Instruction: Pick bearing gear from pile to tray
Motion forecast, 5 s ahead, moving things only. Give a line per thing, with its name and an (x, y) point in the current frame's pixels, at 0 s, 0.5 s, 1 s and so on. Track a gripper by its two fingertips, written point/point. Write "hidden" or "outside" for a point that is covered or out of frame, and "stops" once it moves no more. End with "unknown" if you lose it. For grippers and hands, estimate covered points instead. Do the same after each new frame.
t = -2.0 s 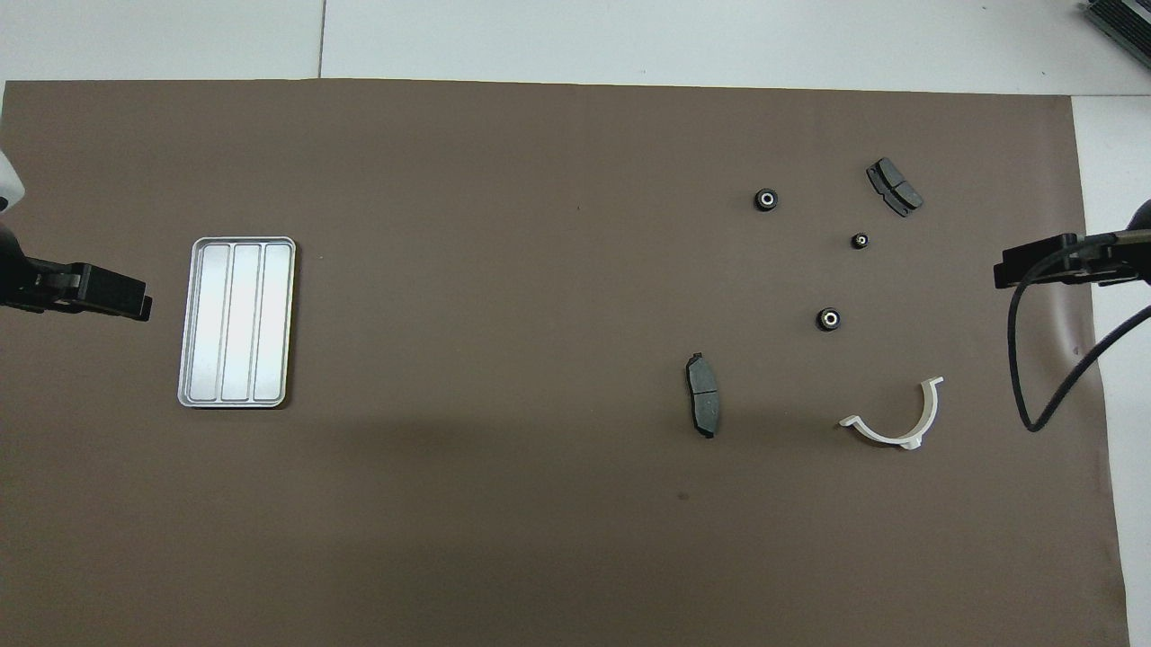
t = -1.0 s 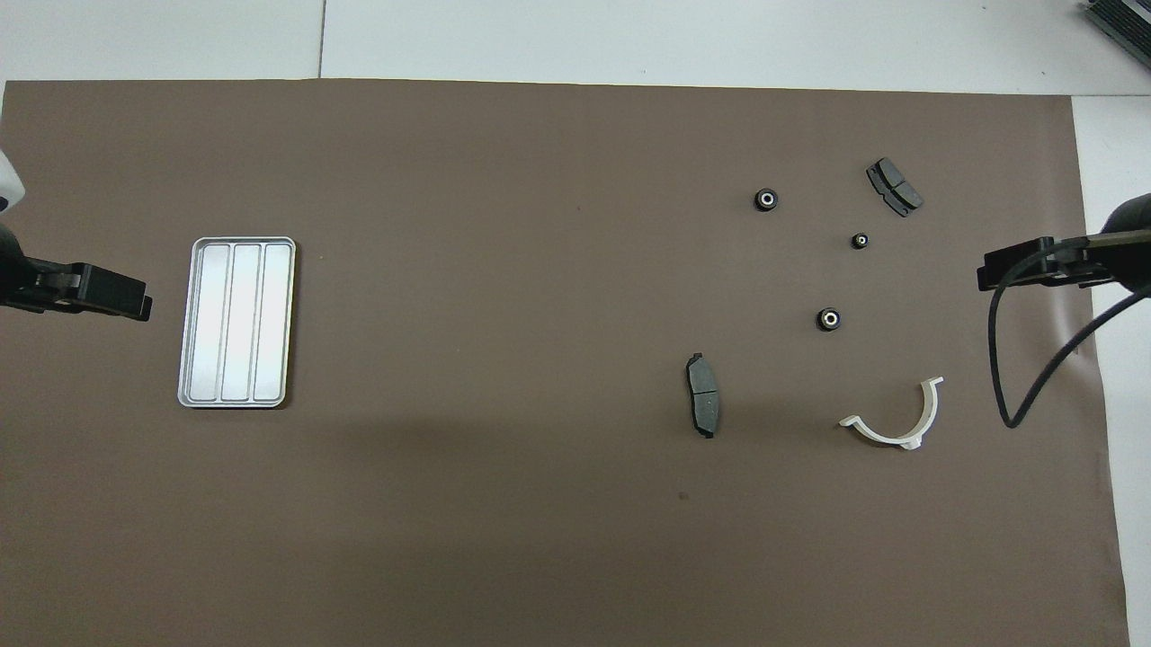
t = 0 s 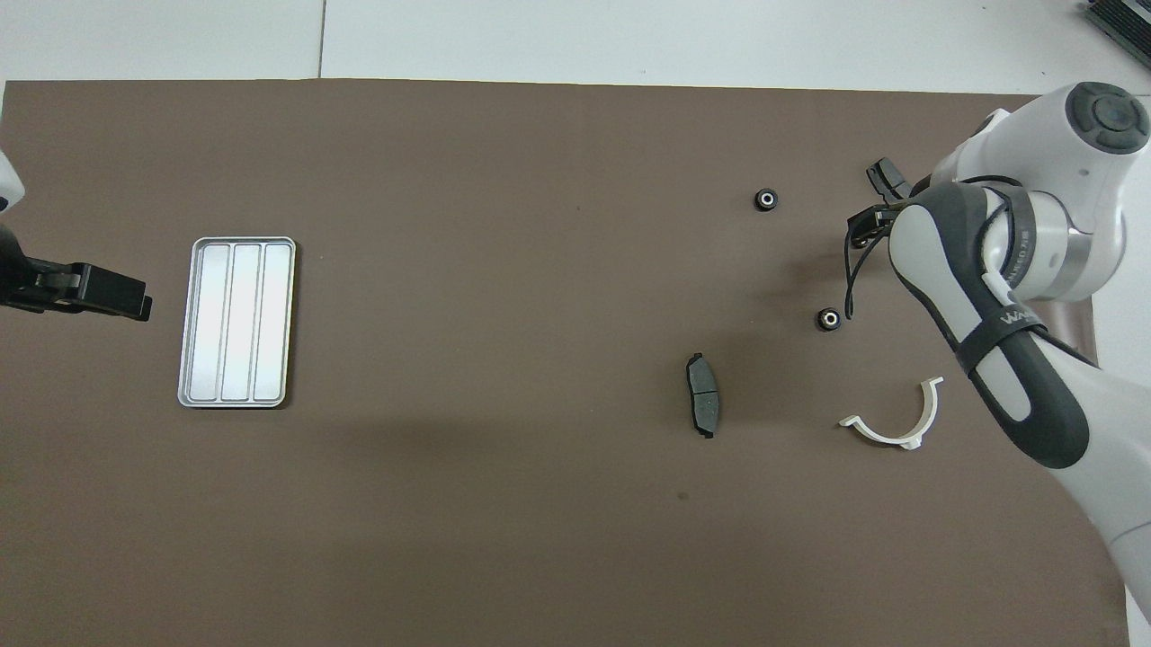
robot's left gripper: (134, 306)/(33, 299) (134, 306)/(33, 299) (134, 306)/(33, 299) (134, 306)/(33, 299) (134, 306)/(33, 299) (134, 306)/(33, 299) (134, 306)/(33, 299) (134, 306)/(33, 299) (133, 301)/(31, 294) (174, 275)/(81, 269) (325, 289)/(248, 289)
robot's right gripper: (918, 226)/(856, 233) (897, 223)/(838, 231) (888, 228)/(841, 234) (873, 234)/(850, 237) (868, 235)/(853, 237) (855, 231)/(840, 234) (724, 240)/(708, 242) (604, 289)/(587, 292) (525, 312)/(509, 315) (505, 335)/(488, 339) (529, 325)/(472, 337)

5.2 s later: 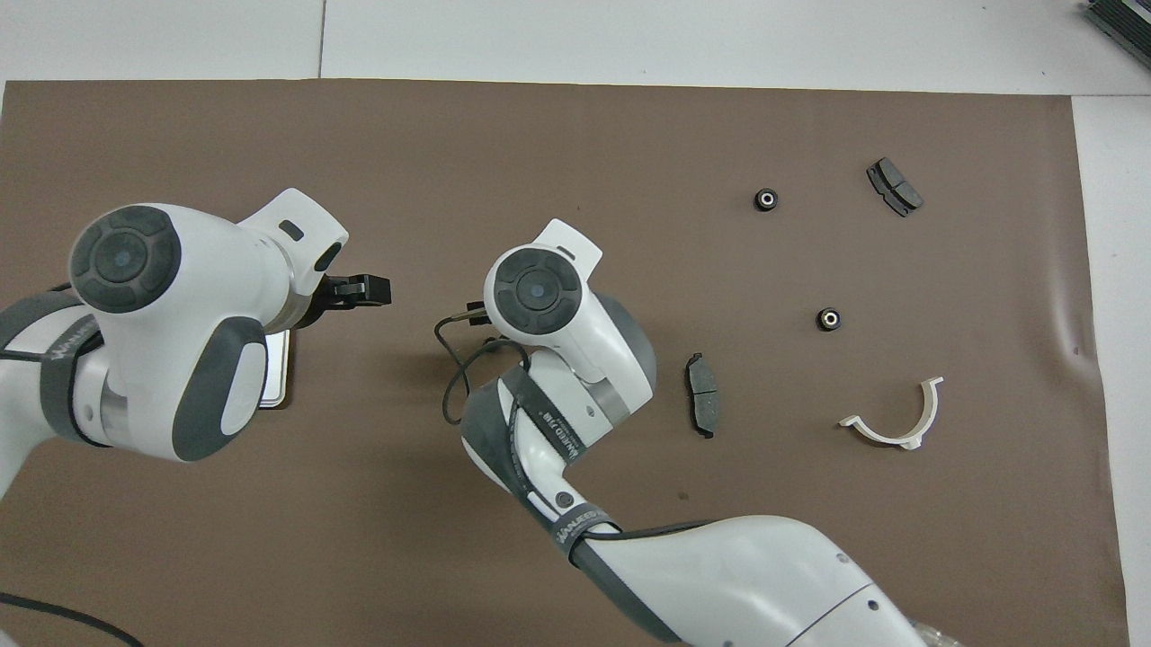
small black bearing gear: hidden hidden hidden hidden hidden (498, 307) (275, 268) (218, 271) (238, 280) (234, 280) hidden
robot's left gripper: (369, 291)/(296, 298) (486, 331)/(423, 349) (512, 343)/(471, 357) (504, 338)/(476, 347) (496, 338)/(481, 343) (452, 300)/(436, 305) (257, 267)/(238, 271) (214, 269)/(197, 271) (240, 274)/(211, 277) (245, 254)/(175, 261) (334, 250)/(265, 264)
robot's right gripper: (558, 302)/(500, 311) (722, 208)/(665, 218) (805, 163)/(750, 175) (800, 169)/(750, 179) (787, 192)/(745, 200) (779, 195)/(751, 200) (779, 198)/(758, 202) (704, 202)/(681, 207) (558, 267)/(534, 271) (482, 320)/(458, 324) (505, 321)/(446, 329)

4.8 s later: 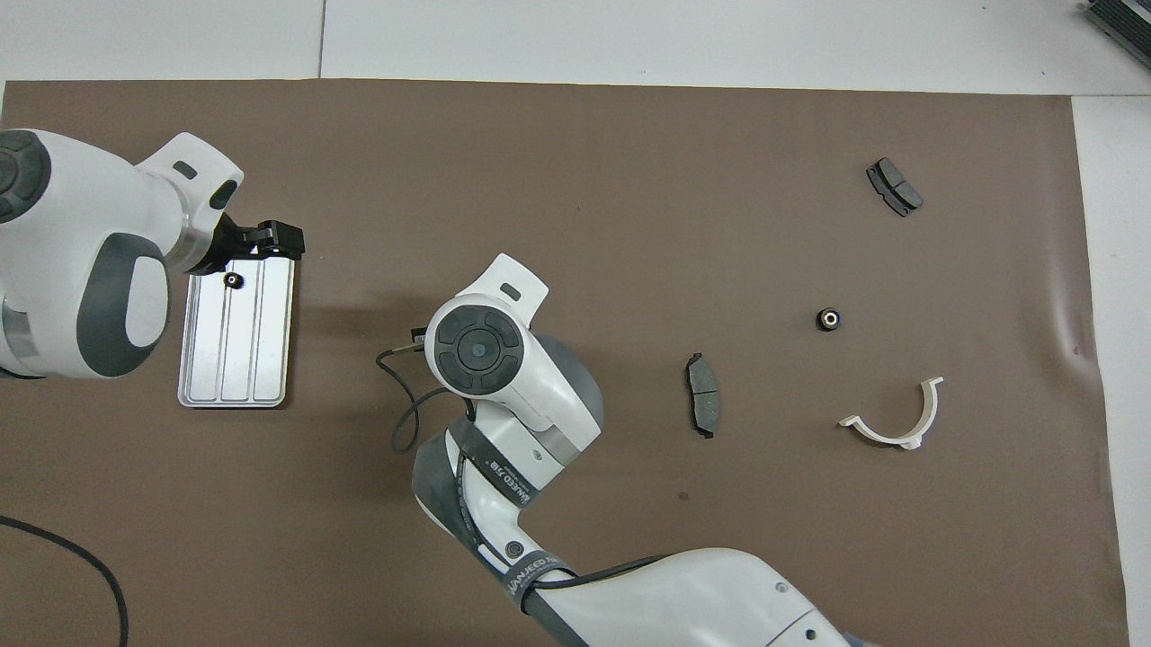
black bearing gear: hidden hidden (482, 332) hidden (504, 313) (395, 280) (255, 301) (250, 327) (260, 341) stops
robot's left gripper: (284, 246)/(214, 257) (395, 257)/(330, 276) (504, 303)/(445, 325) (501, 323)/(462, 338) (487, 320)/(466, 329) (385, 283)/(361, 291) (243, 296)/(217, 301) (252, 332)/(228, 336) (273, 333)/(227, 339) (284, 284)/(214, 292) (331, 262)/(255, 275)
robot's right gripper: (490, 324)/(455, 329) (551, 287)/(487, 291) (748, 215)/(686, 225) (819, 247)/(759, 258) (831, 288)/(775, 300) (855, 305)/(805, 315) (851, 315)/(815, 322) (849, 310)/(819, 315) stops

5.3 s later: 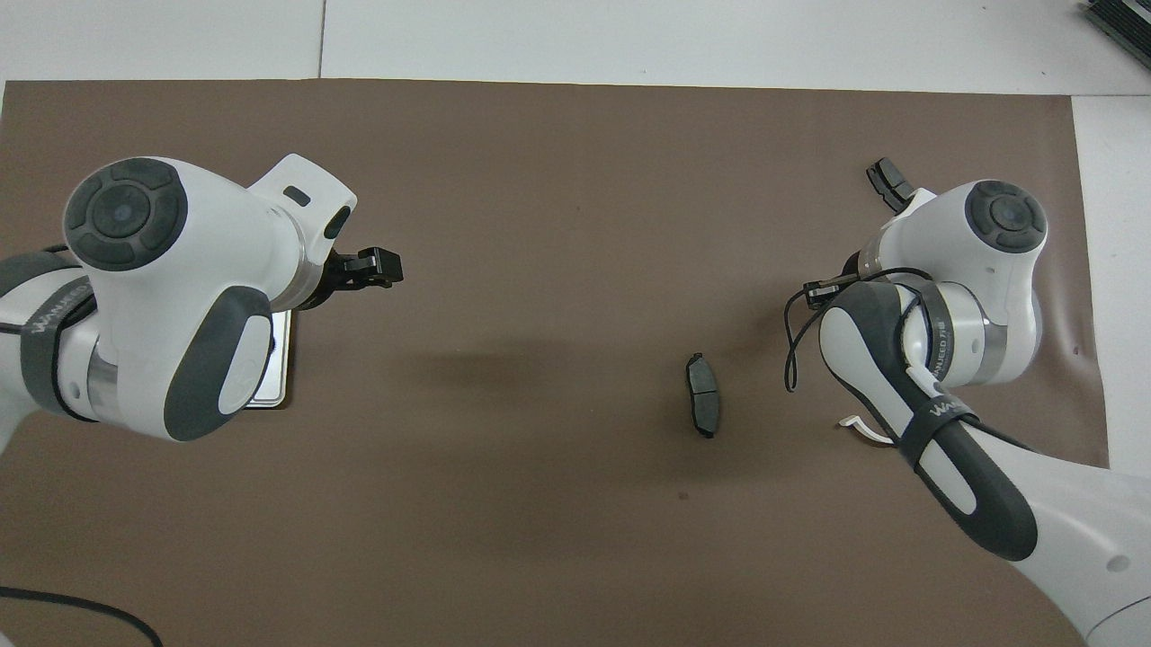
black bearing gear: hidden hidden hidden hidden hidden (464, 300) (464, 300) (464, 300) (471, 298) (478, 296) (433, 278)
robot's left gripper: (378, 273)/(302, 287) (397, 277)/(321, 291) (394, 277)/(319, 291) (394, 275)/(319, 289) (390, 267)/(316, 282) (386, 250)/(314, 269) (485, 270)/(425, 291) (477, 284)/(438, 297) (480, 288)/(444, 299) (475, 293)/(453, 300) (440, 270)/(417, 278)
robot's right gripper: (840, 296)/(817, 300) (729, 277)/(705, 280) (610, 270)/(586, 271) (510, 275)/(486, 275) (489, 288)/(444, 288) (583, 242)/(524, 242) (782, 216)/(713, 223) (931, 270)/(853, 268) (1010, 285)/(917, 281) (1054, 268)/(957, 285) (1057, 271)/(961, 288)

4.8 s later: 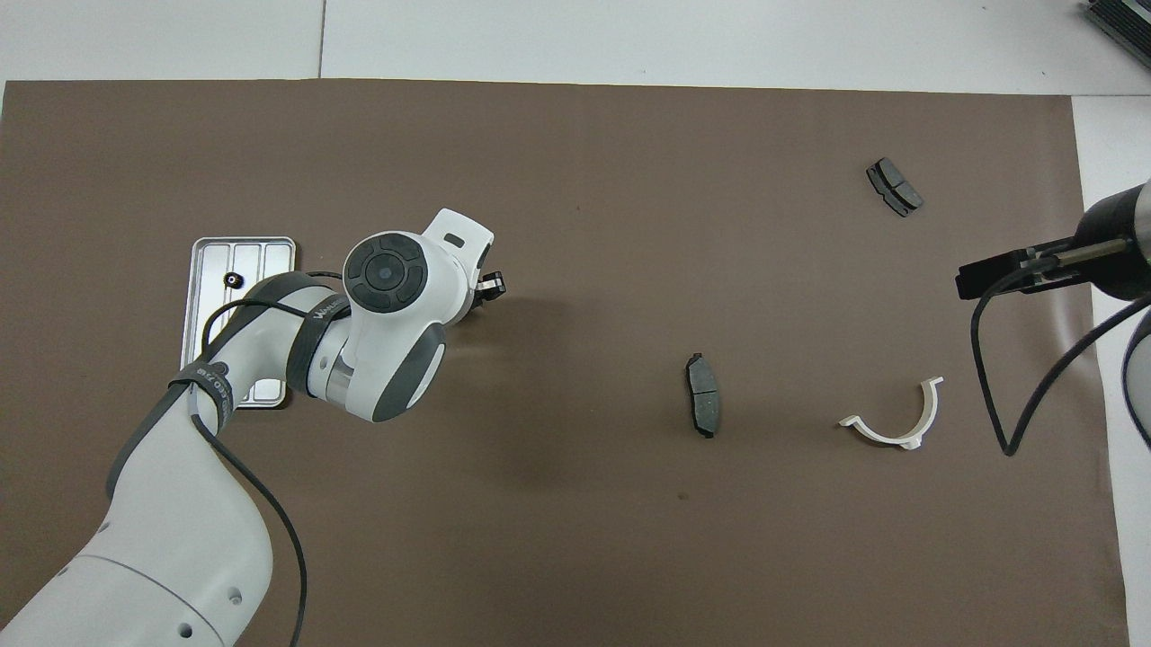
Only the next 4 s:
black bearing gear: (478, 295) (350, 248) (257, 272) (222, 332) stops
robot's left gripper: (469, 288)/(447, 296) (310, 252)/(284, 260) (202, 301)/(176, 305) (222, 335)/(198, 338) (233, 319)/(173, 320) (250, 322)/(178, 313) (231, 314)/(146, 307) (151, 295)/(50, 291) (137, 297)/(39, 298)
robot's right gripper: (1062, 269)/(965, 286) (1051, 272)/(956, 288) (1061, 246)/(965, 259) (1055, 247)/(958, 249) stops

